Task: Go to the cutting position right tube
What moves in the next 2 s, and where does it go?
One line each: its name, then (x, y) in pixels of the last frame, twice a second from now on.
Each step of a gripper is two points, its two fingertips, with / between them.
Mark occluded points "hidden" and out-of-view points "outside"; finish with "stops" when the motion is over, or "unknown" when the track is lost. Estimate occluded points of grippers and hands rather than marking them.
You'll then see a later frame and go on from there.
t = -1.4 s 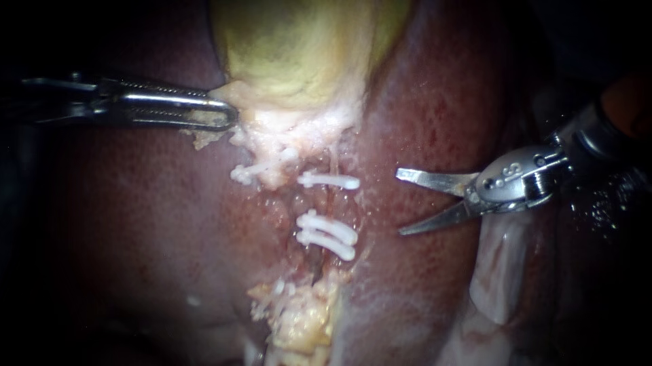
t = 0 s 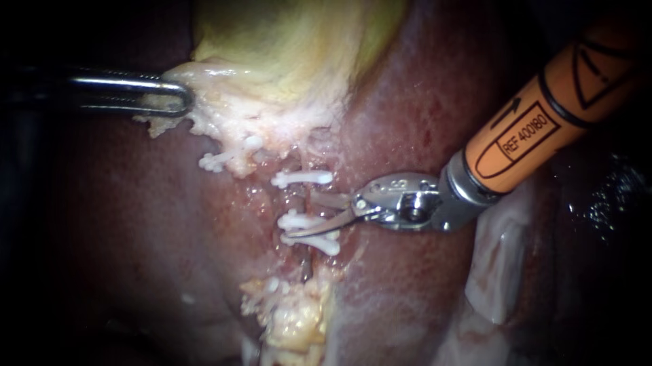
thin tube with white clips: (306, 209) (303, 212) (301, 214) (301, 219) (301, 222)
right gripper: (306, 196)/(284, 235) (273, 203)/(267, 246) (247, 208)/(250, 254) (237, 213)/(244, 262) (230, 216)/(240, 266)

